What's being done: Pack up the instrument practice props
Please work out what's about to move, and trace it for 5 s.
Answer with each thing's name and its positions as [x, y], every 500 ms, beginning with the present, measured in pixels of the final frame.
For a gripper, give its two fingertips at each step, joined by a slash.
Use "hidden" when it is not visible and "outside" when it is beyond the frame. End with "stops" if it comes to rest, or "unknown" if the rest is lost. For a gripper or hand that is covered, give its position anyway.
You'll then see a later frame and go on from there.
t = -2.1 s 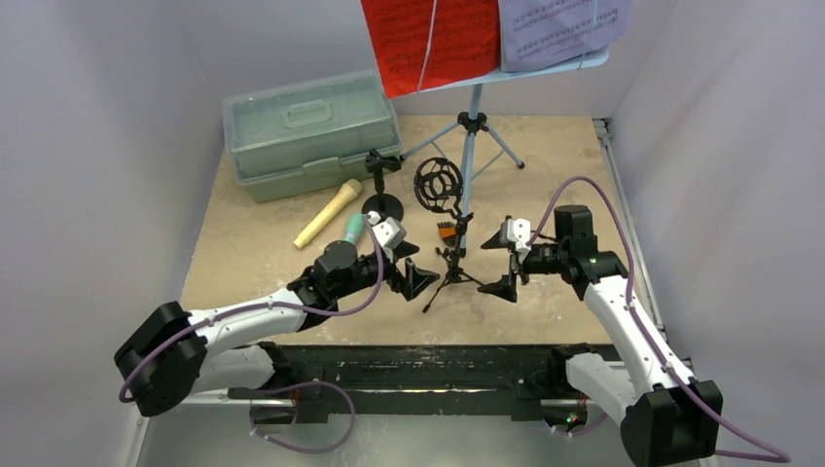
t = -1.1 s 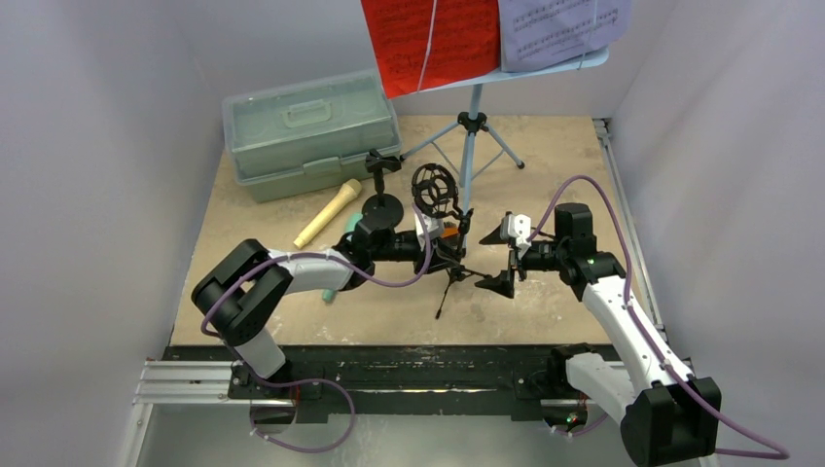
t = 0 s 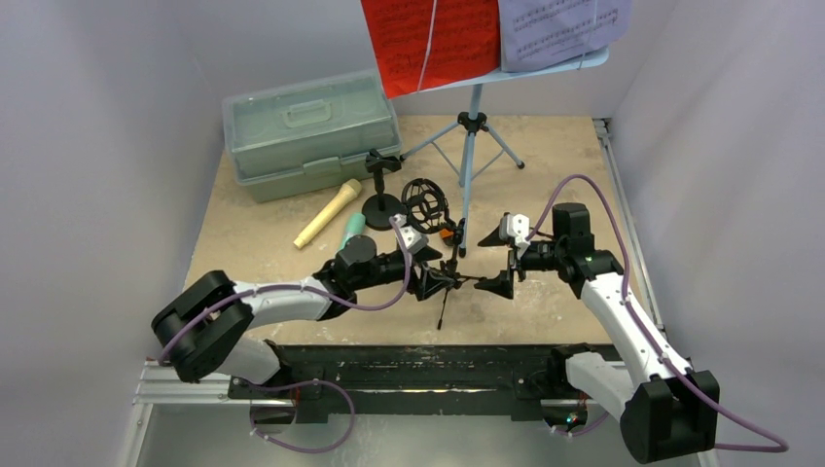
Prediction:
robot's left gripper: [442, 256]/[453, 280] [420, 265]/[431, 290] [438, 258]/[444, 276] [443, 260]/[448, 274] [443, 262]/[445, 266] [442, 263]/[444, 264] [441, 265]/[448, 264] [429, 274]/[441, 282] [412, 249]/[433, 280] [427, 243]/[443, 272] [440, 250]/[447, 265]
robot's right gripper: [474, 285]/[477, 245] [461, 292]/[459, 253] [451, 278]/[451, 254] [450, 270]/[449, 257] [450, 268]/[449, 260] [449, 268]/[449, 259] [450, 266]/[450, 258] [451, 271]/[450, 257] [450, 279]/[449, 255] [450, 279]/[448, 259] [449, 274]/[448, 262]

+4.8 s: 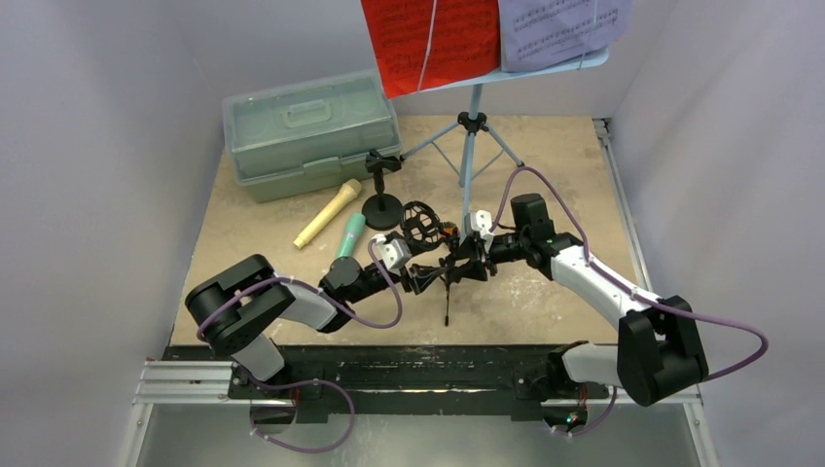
black tripod microphone stand with shock mount: [438, 255] [436, 256] [434, 258] [435, 267] [437, 273] [438, 273] [446, 278] [447, 280] [447, 280] [446, 279] [418, 259]
robot's left gripper: [437, 246]/[448, 266] [444, 258]/[447, 263] [438, 259]/[440, 260] [416, 254]/[431, 253] [413, 269]/[431, 291] [426, 256]/[445, 285] [438, 255]/[456, 283] [440, 249]/[457, 278] [447, 249]/[460, 272] [452, 257]/[456, 263] [413, 229]/[418, 235]
robot's right gripper: [449, 275]/[448, 261] [449, 271]/[448, 263] [447, 271]/[446, 263] [448, 270]/[447, 263] [451, 285]/[449, 258] [462, 282]/[460, 248] stops

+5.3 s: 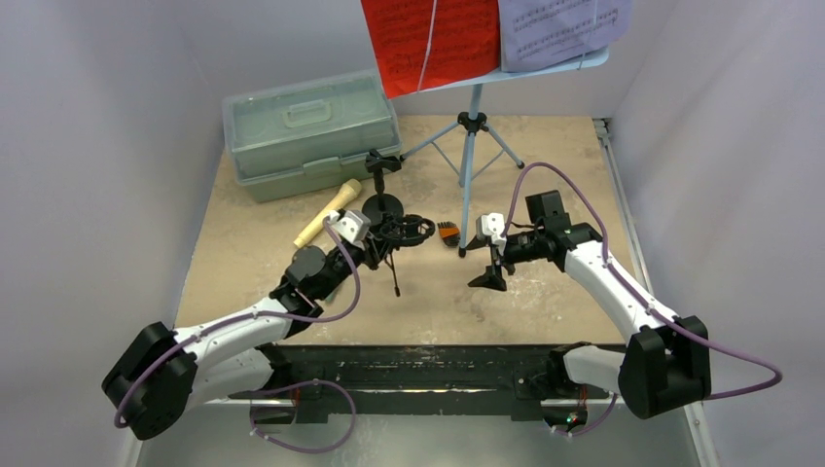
black tripod microphone stand with shock mount: [397, 245] [393, 245] [363, 237] [354, 216] [307, 201] [267, 205] [257, 211] [246, 213] stops
mint green toy microphone: [343, 258] [339, 258] [323, 253] [323, 253] [328, 254] [340, 259] [355, 268] [372, 282] [391, 301] [408, 323] [404, 323]
robot's left gripper: [391, 222]/[396, 227] [390, 226]/[396, 229] [357, 221]/[363, 224] [354, 218]/[360, 221] [297, 189]/[304, 189] [241, 201]/[248, 198] [235, 206]/[254, 199] [225, 202]/[261, 184] [306, 229]/[334, 227] [408, 307]/[431, 338] [410, 327]/[416, 337]

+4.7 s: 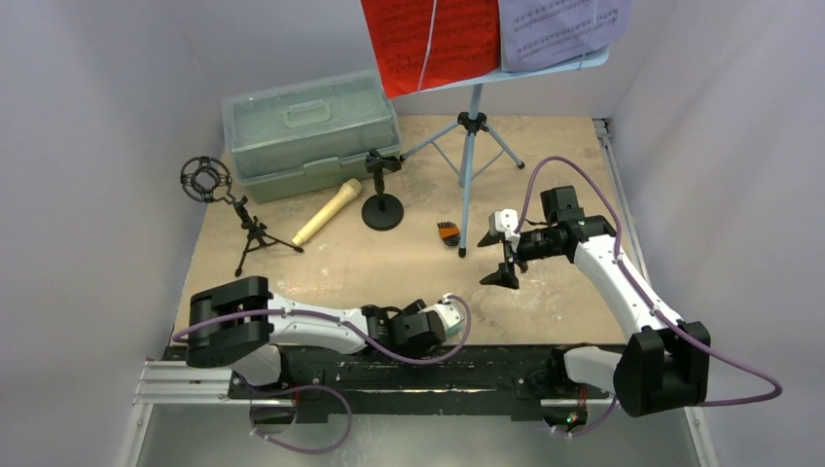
mint green toy microphone: [416, 333] [386, 304] [337, 247] [341, 236] stops
light blue music stand: [480, 103] [480, 103] [480, 103] [480, 103] [480, 103] [480, 103] [480, 103] [480, 103] [480, 103] [482, 110] [487, 122]
red music sheet: [433, 40] [433, 40] [433, 40] [433, 40] [433, 40] [433, 40] [433, 40] [433, 40] [433, 40] [436, 46] [441, 58]
lavender music sheet: [563, 31] [563, 31] [563, 31] [563, 31] [563, 31] [563, 31] [563, 31] [563, 31] [563, 31] [569, 35] [579, 44]
robot's left gripper: [407, 324]/[418, 341] [390, 280]/[400, 287] [331, 232]/[342, 234] [329, 211]/[355, 215] [323, 211]/[354, 214] [343, 239]/[370, 253] [333, 235]/[364, 251] stops
robot's right gripper: [480, 281]/[477, 246] [481, 283]/[478, 248] [482, 284]/[479, 249] [482, 286]/[478, 251] [482, 286]/[478, 251] [483, 274]/[485, 232] [461, 215]/[486, 191] [459, 190]/[490, 180] [457, 191]/[482, 184] [464, 194]/[467, 194] [474, 222]/[477, 220]

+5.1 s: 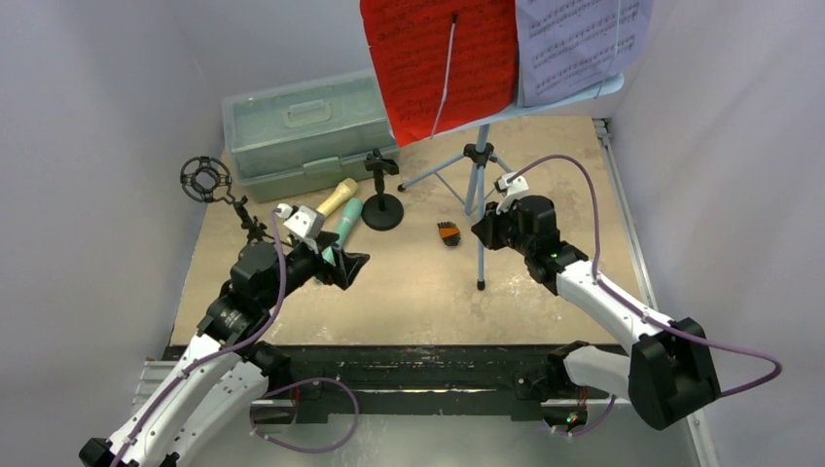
red music sheet: [442, 62] [442, 64] [442, 64] [442, 64] [442, 64] [387, 77] [354, 90] [362, 121] [383, 184] [403, 249] [403, 277]
white music sheet: hidden hidden hidden hidden hidden [415, 68] [390, 70] stops
robot's left gripper: [339, 235]/[367, 254] [359, 153]/[384, 176] [373, 132]/[386, 134] [393, 125]/[401, 125] [403, 124]/[403, 124] [332, 146]/[333, 147] [298, 166]/[299, 166] [297, 206]/[297, 207] [340, 247]/[340, 248] [377, 271]/[378, 272] [390, 283]/[390, 284]
robot's right gripper: [474, 228]/[477, 226] [460, 240]/[483, 225] [464, 258]/[485, 232] [466, 261]/[485, 233] [466, 263]/[485, 235] [467, 263]/[487, 235] [469, 263]/[489, 234] [473, 268]/[491, 237] [479, 274]/[493, 240] [480, 285]/[487, 247] [484, 292]/[483, 251]

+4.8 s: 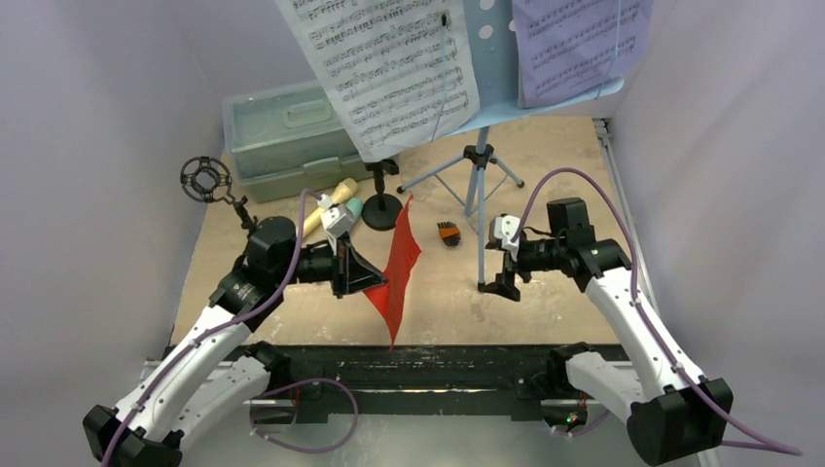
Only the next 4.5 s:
red music sheet: [398, 271] [412, 289] [424, 299] [428, 302] [430, 313] [433, 320] [435, 327] [439, 328] [474, 312] [537, 300]
robot's left gripper: [386, 278]/[387, 278] [407, 305]/[407, 305] [413, 303]/[413, 304] [418, 305]/[418, 305] [422, 313]/[422, 314] [426, 320]/[426, 321] [427, 321]/[427, 321] [424, 317]/[424, 318] [406, 273]/[417, 306] [376, 257]/[401, 293]
robot's right gripper: [482, 288]/[485, 248] [488, 300]/[481, 256] [486, 288]/[478, 243] [474, 279]/[463, 234] [473, 264]/[462, 218] [460, 277]/[443, 235] [462, 290]/[444, 254] [460, 285]/[460, 284] [494, 289]/[494, 288] [554, 274]/[555, 273]

